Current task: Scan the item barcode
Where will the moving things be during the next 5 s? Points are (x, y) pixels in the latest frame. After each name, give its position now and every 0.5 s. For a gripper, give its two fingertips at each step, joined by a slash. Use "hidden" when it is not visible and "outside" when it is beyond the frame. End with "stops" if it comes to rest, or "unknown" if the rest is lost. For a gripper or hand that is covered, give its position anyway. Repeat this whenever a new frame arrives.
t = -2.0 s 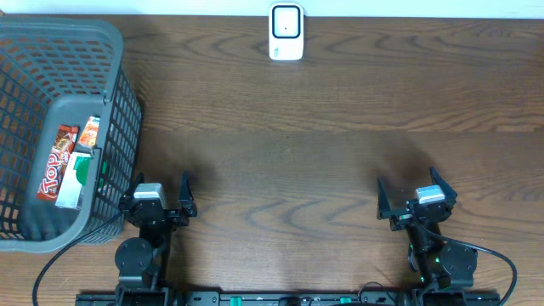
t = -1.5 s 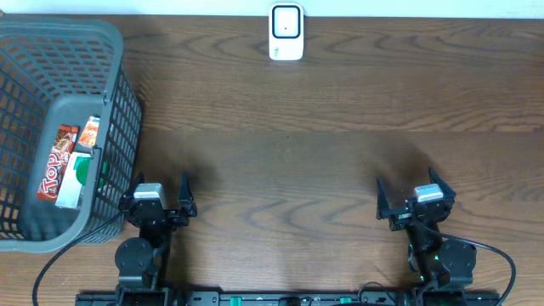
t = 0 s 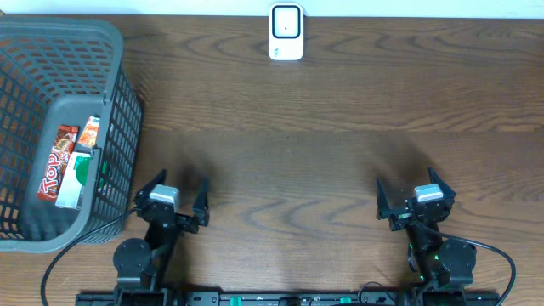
robot's left gripper: (169, 169)/(208, 180) (196, 154)/(232, 188) (222, 163)/(247, 207) (175, 124)/(216, 163) (9, 113)/(58, 83) (32, 142)/(68, 107) (57, 181)/(72, 140) (67, 186)/(83, 150) (73, 186)/(89, 152) (74, 187)/(91, 153) (71, 184)/(86, 147)

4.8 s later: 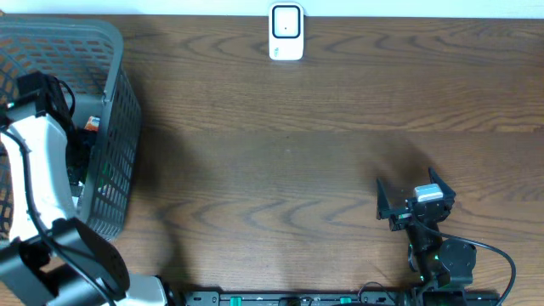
green-lidded white jar: (90, 172) (90, 172) (90, 172) (90, 172) hidden hidden hidden (269, 134) hidden hidden (249, 133)
robot's left gripper: (71, 186)/(87, 150) (74, 182)/(89, 146) (100, 193)/(115, 161) (104, 187)/(115, 164) (66, 150)/(79, 122) (115, 94)/(128, 68) (243, 107)/(268, 106) (262, 129)/(283, 140) (261, 141)/(282, 162) (227, 131)/(249, 160) (210, 97)/(247, 120)

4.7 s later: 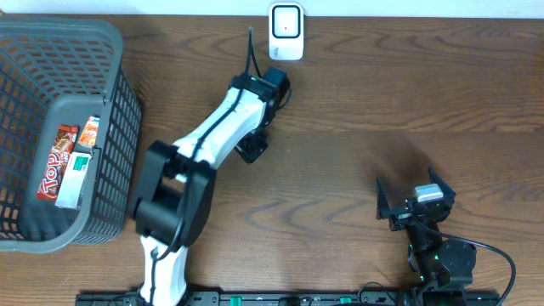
small orange packet: (92, 132) (92, 132) (92, 132) (92, 132) (92, 132) (92, 132) (92, 132) (92, 132) (57, 116) (58, 108) (201, 129)
robot's left gripper: (221, 123)/(246, 152) (186, 86)/(235, 99) outside/(8, 116) (14, 157)/(26, 107) (61, 139)/(84, 103) (77, 135)/(98, 102) (81, 136)/(102, 103) (86, 139)/(102, 112) (83, 137)/(97, 113) (8, 106)/(20, 69) (219, 92)/(249, 78)

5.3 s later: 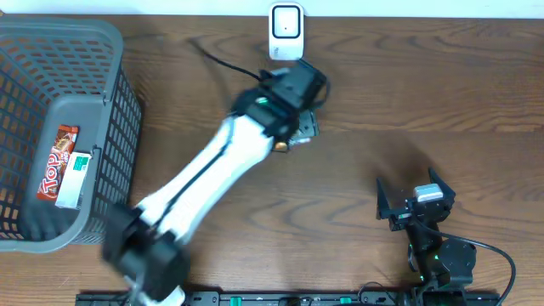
small orange packet: (286, 141) (295, 154) stops
robot's left gripper: (279, 123)/(311, 117) (287, 149)/(321, 145) (175, 16)/(237, 9) outside/(5, 102) (39, 194)/(67, 154) (55, 179)/(93, 151) (54, 171)/(98, 154) (57, 181)/(99, 164) (51, 182)/(93, 165) (62, 192)/(102, 174) (74, 187)/(99, 172)

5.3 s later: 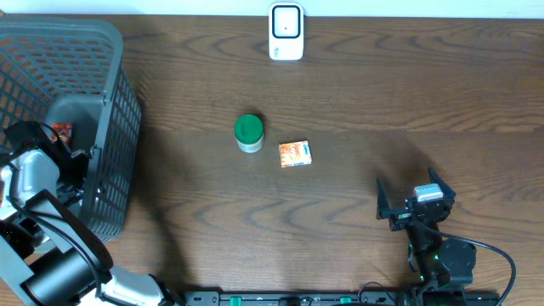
white and green box: (71, 182) (28, 129) (79, 62) (279, 98) (325, 147) (341, 165) stops
robot's left gripper: (79, 187)/(97, 175) (28, 140)/(48, 127) (97, 72)/(120, 69) (282, 99)/(299, 108) (330, 147)/(342, 161) (323, 142)/(337, 172) (144, 24)/(215, 58) outside/(2, 95) (33, 160)/(78, 142) (37, 163)/(82, 151) (50, 164)/(75, 157)

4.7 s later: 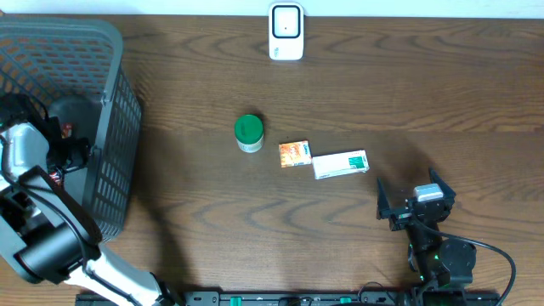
red Top candy bar: (56, 159) (64, 155) (123, 126) (183, 97) (286, 124) (333, 172) (341, 185) (342, 197) (352, 226) stops
robot's left gripper: (41, 169)/(84, 157) (62, 158)/(66, 157) (54, 136)/(57, 135) (121, 68)/(125, 69) (296, 137)/(297, 139) (332, 182)/(332, 183) (342, 195)/(342, 196) (336, 199)/(338, 203) (330, 188)/(343, 200) (239, 65)/(282, 83) (74, 21)/(142, 30)

